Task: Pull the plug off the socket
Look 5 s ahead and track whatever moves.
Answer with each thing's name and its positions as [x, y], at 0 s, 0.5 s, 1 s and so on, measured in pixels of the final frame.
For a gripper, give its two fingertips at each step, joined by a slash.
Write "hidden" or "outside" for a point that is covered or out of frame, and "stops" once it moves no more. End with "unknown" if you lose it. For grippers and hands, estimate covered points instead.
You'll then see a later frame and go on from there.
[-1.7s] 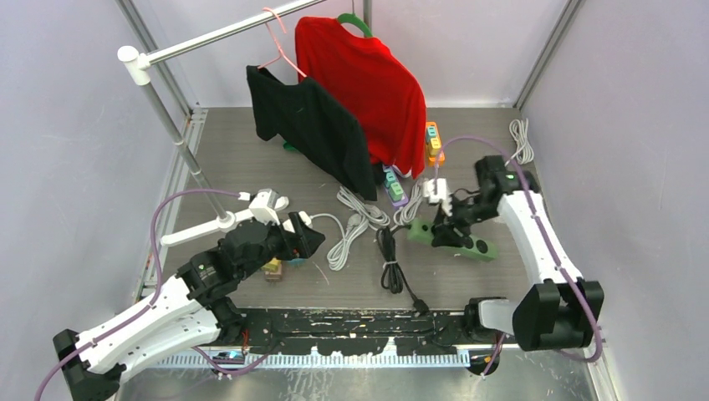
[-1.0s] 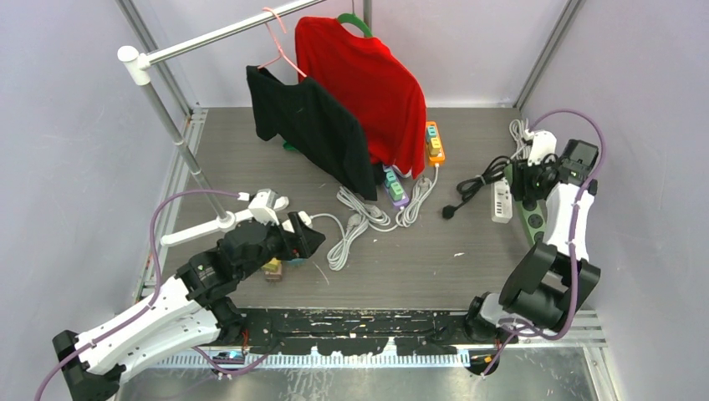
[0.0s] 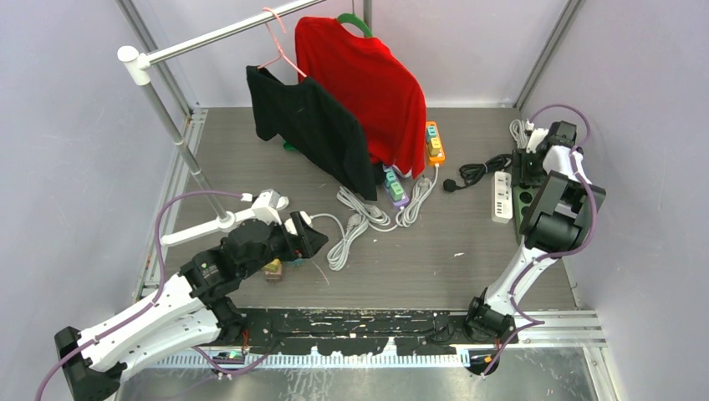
orange power strip: [434, 144] [434, 144] [434, 144] [434, 144] [434, 144] [434, 144] [434, 144] [434, 144] [434, 144] [434, 157] [430, 187]
teal plug: [432, 133] [432, 133] [432, 133] [432, 133] [432, 133] [432, 133] [432, 133] [432, 133] [432, 133] [432, 147] [429, 177]
yellow plug: [434, 145] [434, 145] [434, 145] [434, 145] [434, 145] [434, 145] [434, 145] [434, 145] [434, 145] [434, 159] [430, 190]
robot's left gripper: [302, 238]/[326, 236] [303, 238]/[326, 236] [305, 237]/[328, 235] [337, 240]/[359, 237] [386, 228]/[408, 228] [405, 213]/[417, 215] [394, 208]/[406, 210] [397, 212]/[410, 215] [404, 214]/[406, 215] [404, 219]/[405, 219] [385, 248]/[386, 249]
robot's right gripper: [512, 186]/[532, 186] [509, 162]/[532, 160] [445, 192]/[460, 192] [440, 208]/[451, 212] stops

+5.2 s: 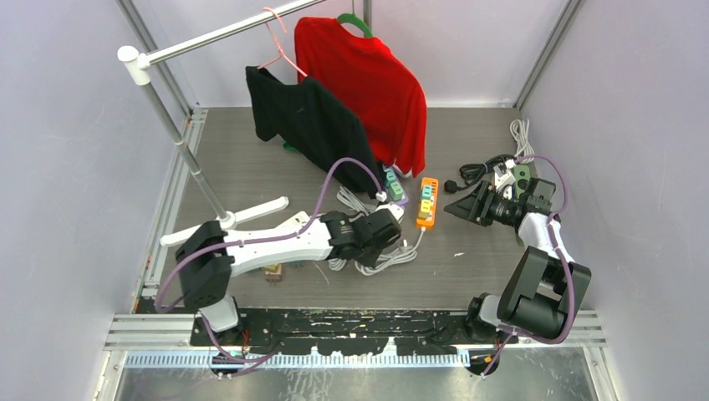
orange power strip: [427, 203] [421, 212] [416, 218] [412, 220] [411, 221] [411, 222] [411, 222] [411, 222] hidden [411, 222] [412, 222]
teal plug: [427, 193] [421, 201] [416, 206] [412, 209] [411, 210] [411, 210] [411, 210] [411, 210] hidden hidden hidden
yellow plug: [425, 206] [416, 215] [410, 220] [404, 222] [402, 223] [402, 223] [402, 223] [402, 223] hidden hidden [400, 227]
robot's left gripper: [370, 257]/[372, 258] [353, 267]/[354, 269] [340, 273]/[341, 274] [330, 273]/[332, 274] [320, 264]/[331, 270] [329, 249]/[346, 258] [346, 241]/[369, 252] [377, 231]/[400, 244] [384, 230]/[404, 247] [385, 217]/[405, 231] [394, 221]/[411, 231]

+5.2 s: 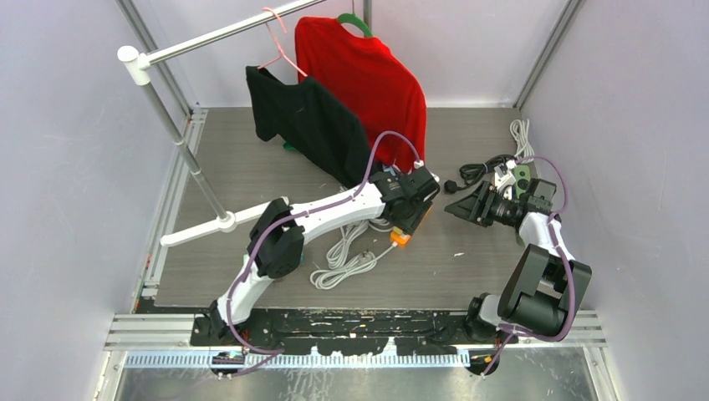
orange power strip: [412, 223] [412, 227] [412, 240] [417, 260] [419, 265] stops
teal plug: hidden hidden [414, 235] [419, 250] stops
yellow plug: [400, 227] [400, 228] hidden hidden hidden [401, 261] stops
robot's left gripper: [397, 223]/[410, 231] [400, 226]/[407, 230] [395, 238]/[401, 244] [399, 261]/[403, 268] [390, 267]/[398, 281] [381, 252]/[392, 269] [348, 230]/[372, 256] [351, 245]/[371, 271] [365, 247]/[383, 273] [382, 247]/[396, 272] [393, 252]/[404, 272]
robot's right gripper: [446, 208]/[455, 212] [447, 208]/[456, 212] [446, 211]/[455, 214] [450, 238]/[455, 223] [440, 268]/[437, 238] [433, 273]/[428, 242] [432, 273]/[426, 244] [431, 270]/[426, 244] [432, 268]/[426, 244] [431, 265]/[425, 242] [425, 262]/[420, 244]

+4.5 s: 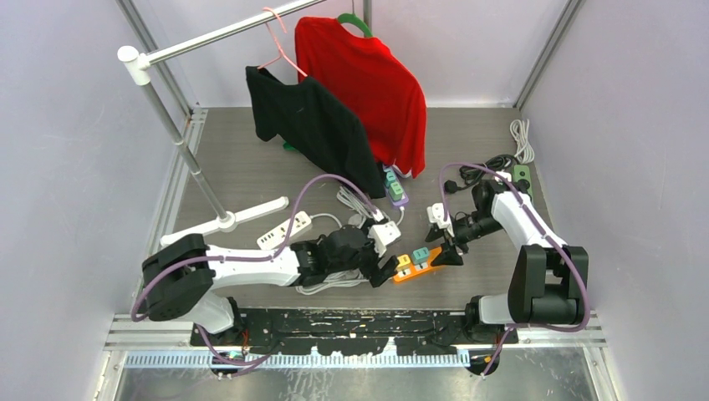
robot's left gripper: [383, 247]/[397, 272] [394, 253]/[404, 272] [398, 256]/[405, 269] [402, 261]/[405, 267] [402, 263]/[405, 270] stops
robot's right gripper: [430, 265]/[425, 242] [425, 263]/[420, 244] [422, 262]/[418, 249] [422, 264]/[419, 253] [422, 264]/[420, 254] [423, 268]/[420, 258] [424, 262]/[422, 253] [421, 267]/[418, 257] [424, 268]/[421, 258] [425, 265]/[423, 255] [421, 267]/[418, 257]

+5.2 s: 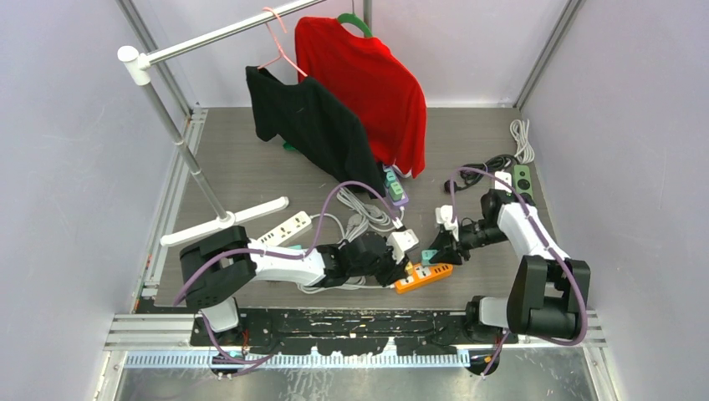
teal plug: [429, 257] [434, 244] [436, 237] [431, 228] [434, 226] hidden hidden hidden hidden hidden hidden
robot's left gripper: [401, 266]/[405, 272] [388, 260]/[401, 279] [390, 242]/[409, 263] [390, 220]/[417, 231] [410, 218]/[438, 237] [421, 218]/[439, 232] [423, 220]/[435, 229] [383, 237]/[394, 245] [340, 244]/[353, 251] [311, 245]/[325, 249] [302, 245]/[316, 248]
robot's right gripper: [429, 261]/[428, 251] [437, 243]/[439, 236] [436, 235]/[438, 232] [434, 223]/[436, 224] [434, 217]/[435, 219] [434, 217]/[434, 219] [433, 218]/[434, 220] [434, 223]/[437, 225] stops

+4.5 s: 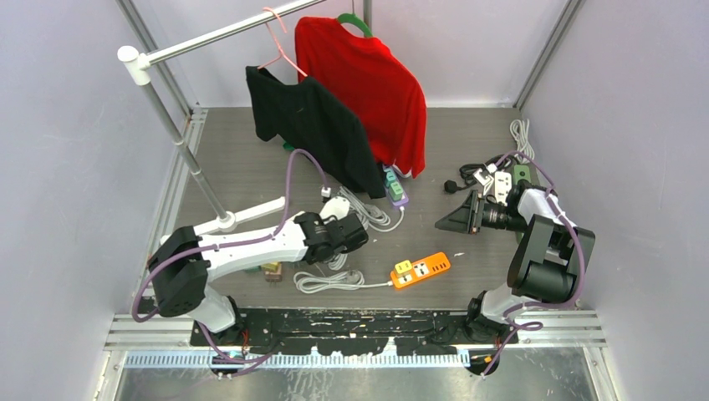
robot's left gripper: [310, 245]/[323, 249] [302, 245]/[316, 249] [305, 244]/[317, 249] [305, 236]/[325, 247] [341, 236]/[366, 248] [358, 236]/[377, 251] [356, 241]/[375, 256] [358, 249]/[376, 266] [366, 257]/[382, 280] [368, 260]/[383, 284] [383, 253]/[395, 282]
robot's right gripper: [436, 224]/[438, 225] [436, 224]/[438, 225] [436, 224]/[438, 226] [436, 224]/[439, 226] [437, 226]/[440, 227] [440, 224]/[442, 217] [424, 264]/[418, 236] [413, 274]/[404, 249] [406, 278]/[400, 261] [406, 270]/[403, 261] [408, 265]/[406, 255]

